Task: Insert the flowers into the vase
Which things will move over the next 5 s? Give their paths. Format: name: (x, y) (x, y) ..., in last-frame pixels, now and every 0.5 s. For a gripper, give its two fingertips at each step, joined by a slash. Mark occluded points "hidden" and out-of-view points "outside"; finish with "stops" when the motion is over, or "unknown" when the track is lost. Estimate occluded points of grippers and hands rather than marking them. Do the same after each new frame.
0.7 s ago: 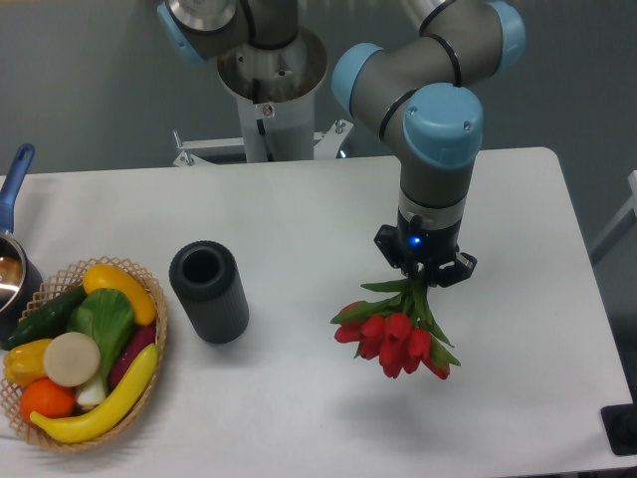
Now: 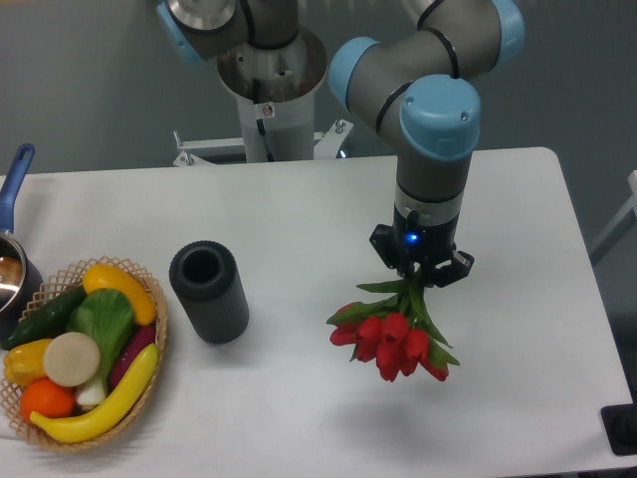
red tulip bouquet: (395, 329) (372, 350) (295, 354) (178, 335) (107, 255) (139, 208) (160, 197) (166, 202) (173, 212) (180, 227) (189, 237)
gripper: (414, 287)/(414, 287) (391, 317)/(391, 317) (324, 347)/(324, 347) (187, 338)/(187, 338) (110, 271)/(110, 271) (144, 238)/(144, 238) (159, 229)/(159, 229) (163, 235)/(163, 235) (169, 244)/(169, 244) (178, 261)/(178, 261) (192, 277)/(182, 260)

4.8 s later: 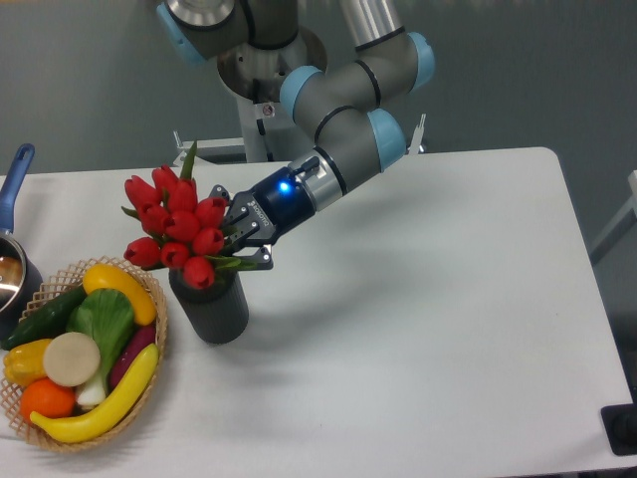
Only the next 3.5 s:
red tulip bouquet: (186, 234) (195, 242) (202, 247) (203, 241) (189, 247) (176, 250) stops
gripper: (187, 269)/(181, 260) (200, 284)/(179, 250) (215, 288)/(183, 240) (219, 277)/(184, 226) (229, 276)/(193, 228) (233, 278)/(196, 231) (271, 272)/(229, 230) (353, 255)/(304, 226)

